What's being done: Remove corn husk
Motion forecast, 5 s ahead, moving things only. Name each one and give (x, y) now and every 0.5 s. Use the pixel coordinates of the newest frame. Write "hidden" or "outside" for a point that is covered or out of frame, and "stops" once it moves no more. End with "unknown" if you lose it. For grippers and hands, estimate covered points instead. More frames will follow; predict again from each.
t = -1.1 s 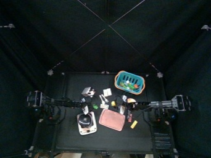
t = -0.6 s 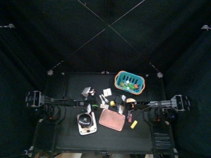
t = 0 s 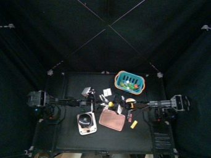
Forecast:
yellow toy corn cob: (111, 105) (111, 105) (111, 105) (110, 104) (110, 104) (110, 104) (110, 104) (108, 104) (107, 101) stops
green corn husk piece: (113, 104) (112, 105) (112, 104) (112, 104) (111, 104) (111, 104) (111, 104) (110, 104) (109, 101) stops
robot's left gripper: (102, 105) (103, 104) (105, 103) (107, 105) (107, 104) (107, 104) (107, 103) (106, 103) (104, 99) (104, 101) (104, 101)

